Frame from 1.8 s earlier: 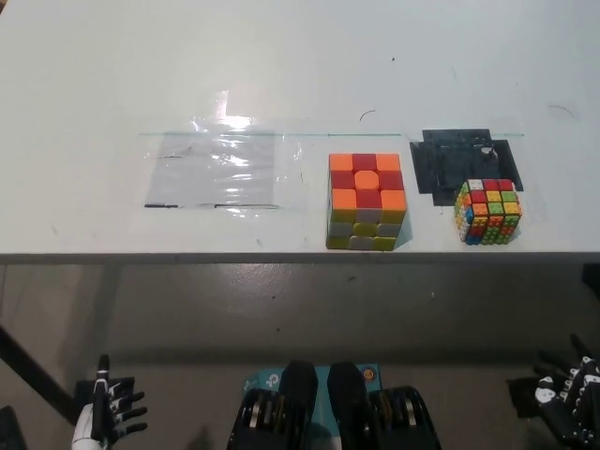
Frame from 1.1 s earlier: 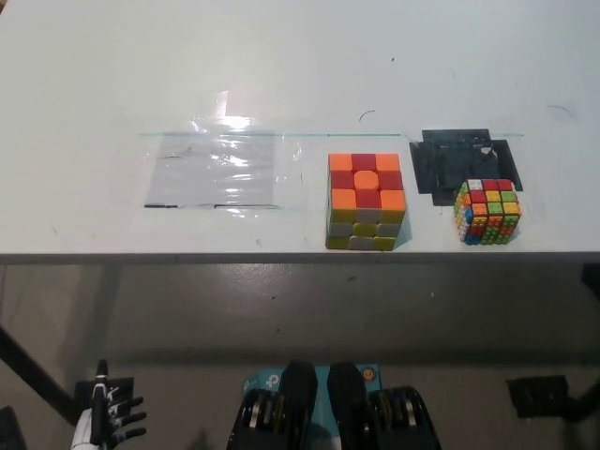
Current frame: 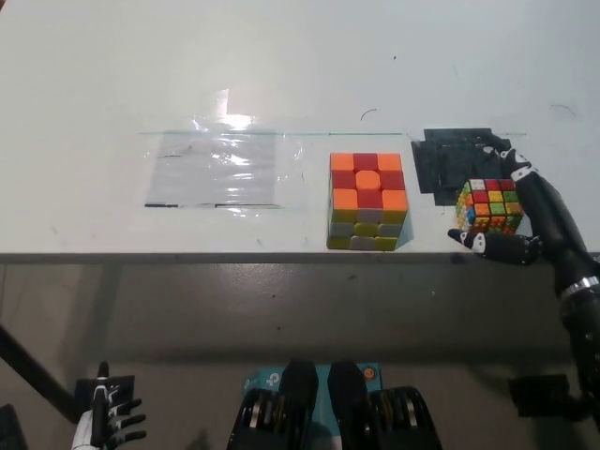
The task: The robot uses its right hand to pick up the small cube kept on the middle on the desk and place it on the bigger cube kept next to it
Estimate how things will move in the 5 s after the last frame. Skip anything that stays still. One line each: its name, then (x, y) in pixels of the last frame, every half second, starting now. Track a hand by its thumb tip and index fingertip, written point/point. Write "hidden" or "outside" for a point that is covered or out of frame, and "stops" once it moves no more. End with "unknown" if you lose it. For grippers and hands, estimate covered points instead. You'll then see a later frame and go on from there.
small multicoloured puzzle cube: (487, 212) (493, 207) (481, 209) (469, 202) (458, 191) (454, 183) (452, 174) (450, 134) (429, 112) (402, 139) (383, 166)
left robot hand: (104, 363)/(120, 387) (102, 361)/(120, 386) (101, 346)/(131, 373) (103, 340)/(137, 369) (104, 341)/(138, 369) (103, 341)/(139, 370) (101, 341)/(138, 370) (97, 349)/(133, 375) (95, 353)/(132, 378) stops
right robot hand: (449, 233)/(476, 137) (462, 220)/(486, 132) (454, 237)/(478, 150) (441, 235)/(473, 151) (425, 216)/(470, 150) (418, 204)/(469, 150) (417, 196)/(465, 142) (412, 157)/(449, 94) (386, 141)/(424, 62) (360, 169)/(395, 90) (344, 194)/(374, 121)

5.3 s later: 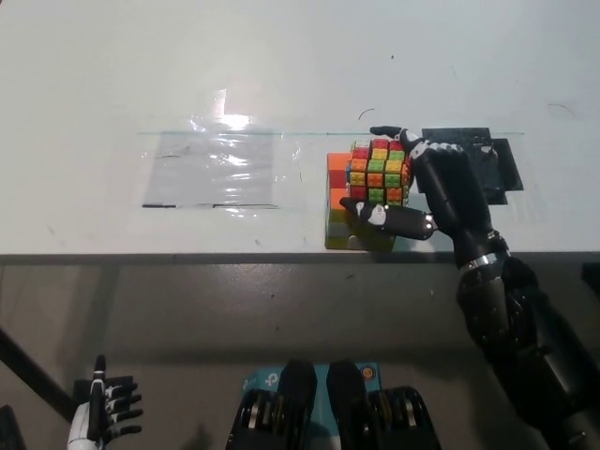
small multicoloured puzzle cube: (379, 173) (373, 160) (364, 151) (359, 156) (353, 167) (353, 168) (352, 169) (350, 167) (348, 168) (347, 173) (344, 173)
large orange-and-red puzzle cube: (366, 202) (363, 201) (357, 200) (353, 201) (348, 202) stops
left robot hand: (100, 356)/(132, 379) (104, 357)/(131, 380) (106, 356)/(130, 380) (106, 356)/(129, 380) (104, 354)/(129, 380) (104, 356)/(129, 380) (104, 359)/(129, 384) (106, 364)/(130, 395) (107, 372)/(131, 404) (106, 375)/(130, 409) (105, 390)/(136, 418)
right robot hand: (340, 201)/(370, 130) (337, 188)/(365, 117) (327, 177)/(357, 108) (322, 182)/(355, 103) (317, 195)/(354, 98) (318, 197)/(353, 99) (317, 202)/(350, 100) (316, 202)/(346, 100) (317, 205)/(342, 103) (320, 215)/(336, 111) (318, 215)/(331, 112)

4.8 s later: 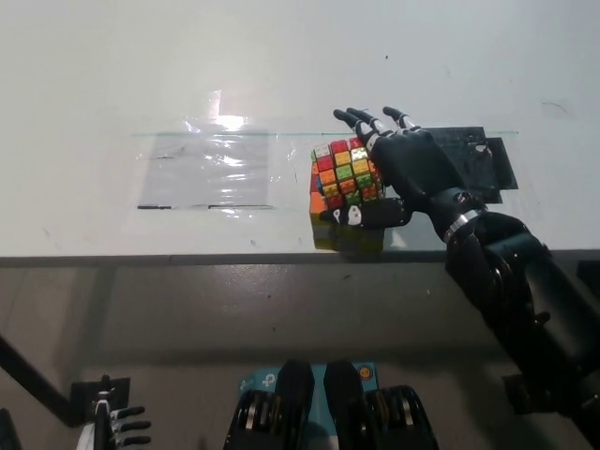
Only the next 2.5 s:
small multicoloured puzzle cube: (346, 173) (341, 172) (333, 163) (338, 162) (339, 161) (346, 161)
large orange-and-red puzzle cube: (349, 203) (349, 203) (356, 202) (360, 202) stops
left robot hand: (105, 377)/(129, 410) (106, 411)/(147, 430) (103, 411)/(144, 429) (102, 413)/(144, 429) (100, 415)/(143, 432) (95, 418)/(138, 434)
right robot hand: (320, 216)/(335, 112) (315, 215)/(326, 111) (315, 208)/(318, 107) (322, 206)/(320, 105) (319, 208)/(309, 98) (365, 226)/(366, 95)

